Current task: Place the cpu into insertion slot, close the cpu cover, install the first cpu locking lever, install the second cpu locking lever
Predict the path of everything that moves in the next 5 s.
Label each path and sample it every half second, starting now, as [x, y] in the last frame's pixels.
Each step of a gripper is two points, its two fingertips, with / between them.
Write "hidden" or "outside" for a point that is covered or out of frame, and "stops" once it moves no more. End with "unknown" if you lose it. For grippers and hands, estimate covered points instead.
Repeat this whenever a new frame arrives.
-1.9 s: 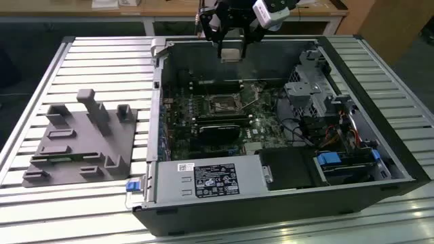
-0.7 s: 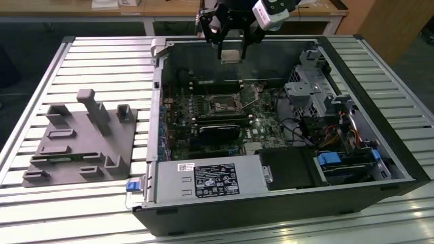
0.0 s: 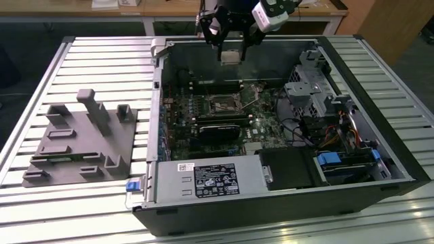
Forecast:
silver square CPU: [231, 58] [230, 58] [230, 60] [230, 61] [230, 62] [230, 64] [230, 65] [230, 67] [230, 68] stops
gripper: [240, 65]/[221, 65] [240, 66]/[221, 66] [240, 66]/[220, 67] [240, 67]/[220, 68] [239, 69]/[220, 69] [239, 70]/[220, 71] [239, 72]/[220, 72] [239, 73]/[220, 74] [239, 75]/[220, 75] stops

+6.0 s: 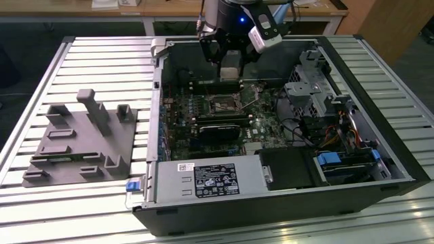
silver square CPU: [229, 74] [229, 77] [229, 79] [228, 80] [228, 82] [228, 84] [228, 86] [227, 88] [227, 89] stops
gripper: [238, 80]/[220, 81] [238, 83]/[220, 83] [237, 84]/[219, 84] [237, 85]/[219, 86] [237, 87]/[219, 88] [236, 89]/[219, 90] [236, 91]/[219, 91] [236, 92]/[219, 93] [236, 94]/[219, 94] stops

